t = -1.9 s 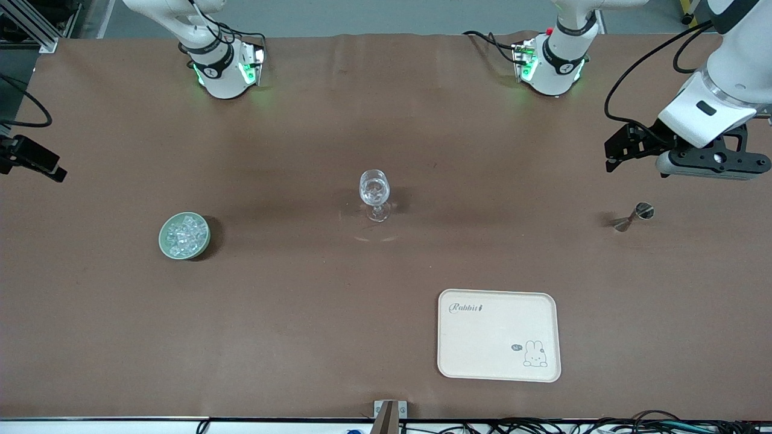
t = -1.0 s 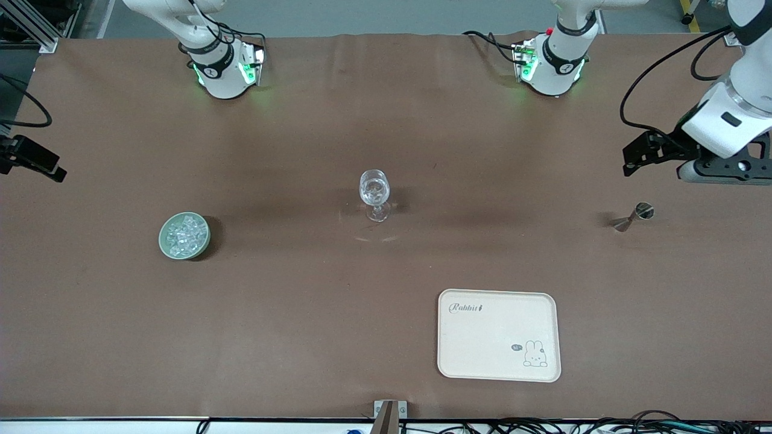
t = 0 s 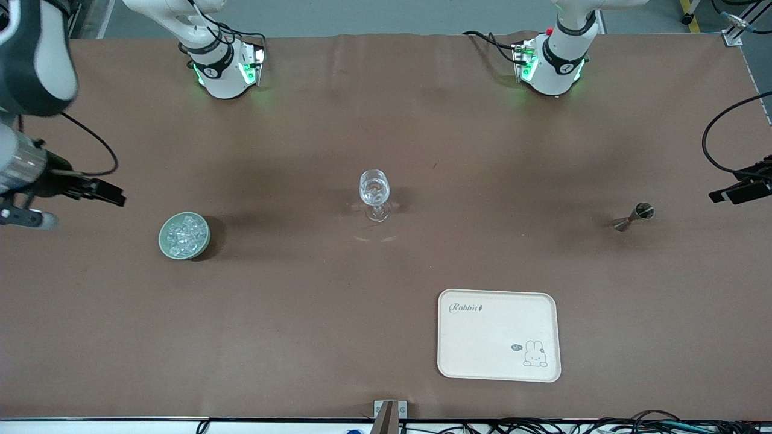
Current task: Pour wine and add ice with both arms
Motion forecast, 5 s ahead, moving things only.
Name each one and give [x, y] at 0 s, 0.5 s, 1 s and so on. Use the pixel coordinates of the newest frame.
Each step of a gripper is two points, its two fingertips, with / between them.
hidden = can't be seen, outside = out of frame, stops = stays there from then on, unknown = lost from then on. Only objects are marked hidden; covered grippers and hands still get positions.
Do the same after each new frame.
robot's left gripper: [712, 198]/[734, 178] [701, 218]/[705, 190] [678, 226]/[671, 197] [660, 228]/[651, 199] [643, 231]/[635, 202] [638, 230]/[631, 204] [635, 231]/[627, 205] [632, 229]/[626, 207] [627, 220]/[625, 213] [629, 221]/[627, 214] [613, 225]/[611, 217]
robot's right gripper: [80, 193]/[120, 200] [134, 215]/[168, 220] [152, 231]/[182, 236] [161, 231]/[188, 235] [167, 229]/[189, 233] [171, 230]/[191, 232] [176, 230]/[188, 232] [181, 231]/[184, 231] [180, 232]/[182, 232] [175, 232]/[178, 233] [173, 224]/[193, 227]

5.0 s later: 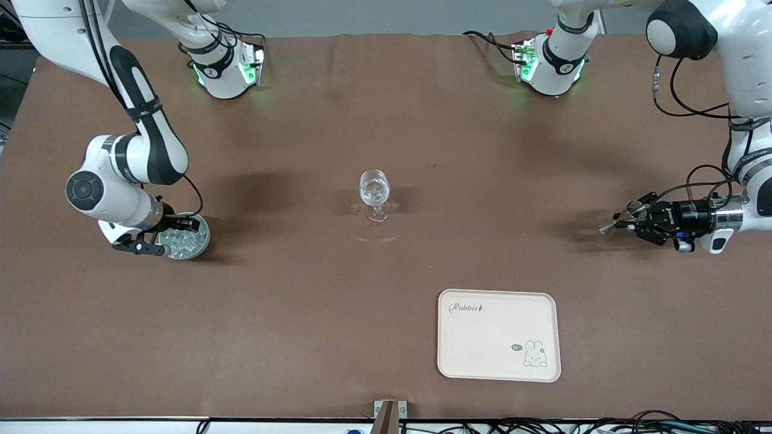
metal jigger: [621, 218] [597, 213] [564, 205] [509, 194] [468, 191] [435, 189] [410, 191] [395, 193] stops
clear ice cube: [188, 237] [188, 237] [188, 237] [188, 237] [188, 237] [188, 237] [188, 237] [188, 237] [180, 241] [133, 217] [86, 193]
robot's left gripper: [615, 225]/[614, 217] [595, 220]/[595, 211] [557, 213]/[558, 204] [504, 200]/[506, 192] [459, 196]/[461, 189] [429, 196]/[431, 188] [412, 202]/[414, 195] [399, 203]/[401, 195] [396, 203]/[399, 196] stops
robot's right gripper: [173, 225]/[192, 227] [174, 225]/[193, 227] [176, 226]/[194, 228] [184, 229]/[185, 229] [176, 233]/[181, 234] [173, 239]/[193, 242] [180, 240]/[189, 241] [179, 237]/[188, 238] [169, 237]/[179, 238] [133, 240]/[144, 241] [81, 207]/[94, 209]

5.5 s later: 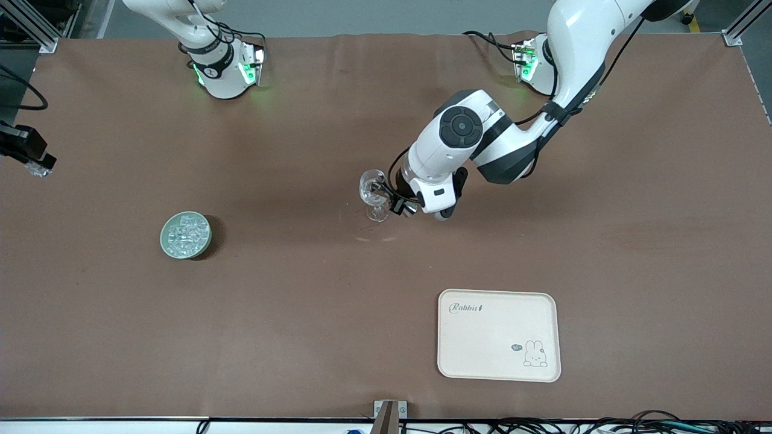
metal jigger: [394, 198] [395, 196] [394, 193] [396, 192] [437, 210] [462, 245] [487, 281] [506, 312] [504, 325] [501, 331] [501, 333]
clear ice cube: [39, 169] [45, 170] [50, 171] [62, 171] [134, 171] [221, 178] [308, 185] [376, 190] stops
robot's left gripper: [392, 203]/[395, 196] [394, 200]/[397, 194] [393, 198]/[396, 192] [398, 199]/[401, 192] [439, 220]/[442, 212] [470, 266]/[470, 257] [496, 305]/[495, 297] [504, 320]/[501, 312] [499, 333]/[496, 325] [496, 337]/[493, 329] [501, 341]/[496, 330]
robot's right gripper: [36, 160]/[51, 162] [47, 161]/[61, 163] [47, 162]/[62, 164] [54, 162]/[68, 164] [140, 160]/[153, 163] [291, 161]/[303, 165] [352, 170]/[363, 174] [365, 175]/[374, 179] [364, 176]/[374, 180] [361, 175]/[376, 182] [352, 176]/[379, 187]

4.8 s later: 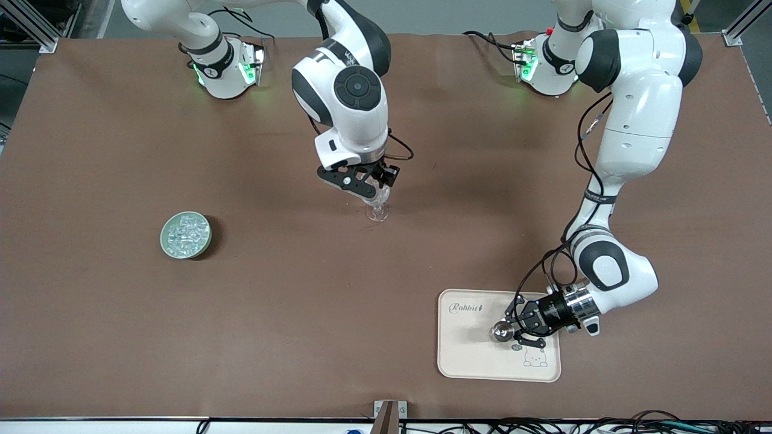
robot's left gripper: [499, 339]/[495, 331] [503, 345]/[496, 330] [524, 351]/[508, 319] [536, 337]/[526, 301] [571, 314]/[572, 279] [592, 298]/[610, 271] [595, 276]/[627, 264] [601, 213]/[643, 209] [594, 166]/[640, 171] [588, 181]/[635, 187] [596, 187]/[644, 191]
robot's right gripper: [356, 173]/[380, 184] [302, 176]/[340, 192] [139, 182]/[183, 199] outside/[45, 181] outside/[46, 172] [0, 162]/[52, 173] stops

